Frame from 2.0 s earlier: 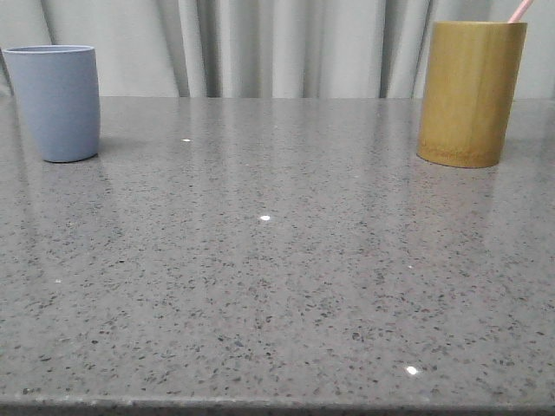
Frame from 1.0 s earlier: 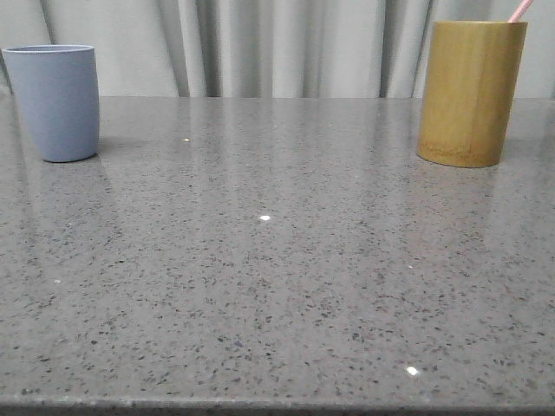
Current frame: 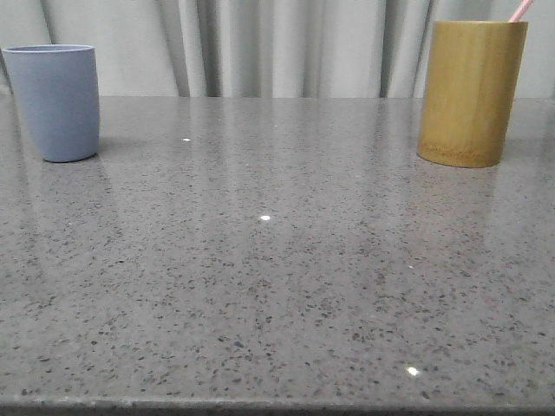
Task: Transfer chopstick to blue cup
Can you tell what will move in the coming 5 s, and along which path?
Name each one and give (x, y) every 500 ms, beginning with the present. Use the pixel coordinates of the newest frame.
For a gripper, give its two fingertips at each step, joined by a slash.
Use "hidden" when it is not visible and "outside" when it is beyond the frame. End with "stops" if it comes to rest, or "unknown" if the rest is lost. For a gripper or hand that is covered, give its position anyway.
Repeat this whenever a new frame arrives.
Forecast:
blue cup: (57, 103) (57, 103) (57, 103) (57, 103) (57, 103) (58, 102) (75, 96) (152, 92) (228, 88) (246, 95) (248, 105)
black gripper: outside outside outside outside (1, 33)/(33, 34) (8, 68)/(37, 71) (28, 69)/(44, 67) (109, 62)/(124, 61) (189, 54)/(205, 55) (209, 61)/(225, 62) (211, 69)/(230, 71)

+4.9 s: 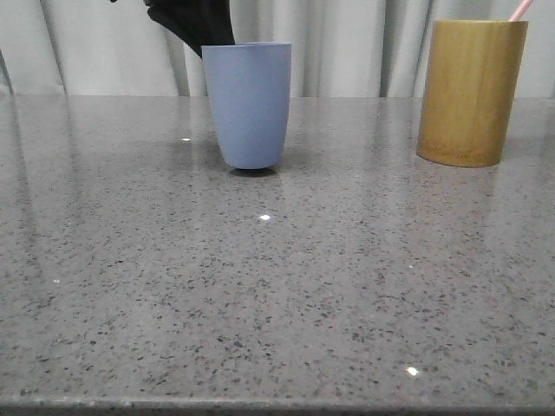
black gripper: (212, 68)/(228, 70) (204, 70)/(240, 75) outside outside outside outside outside outside outside outside outside

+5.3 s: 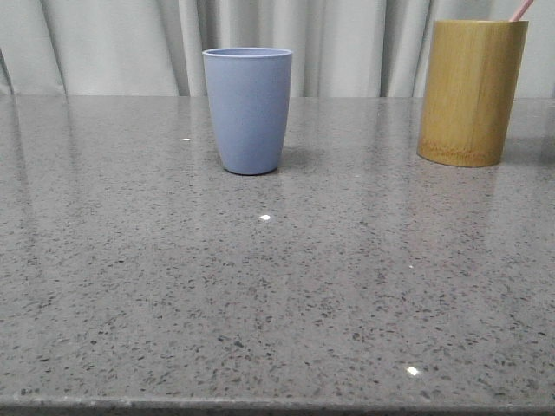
pink chopstick: (516, 17) (515, 16) (514, 16) (520, 11) (510, 9) (489, 7) hidden (272, 14) (275, 29) (274, 37) (268, 38)

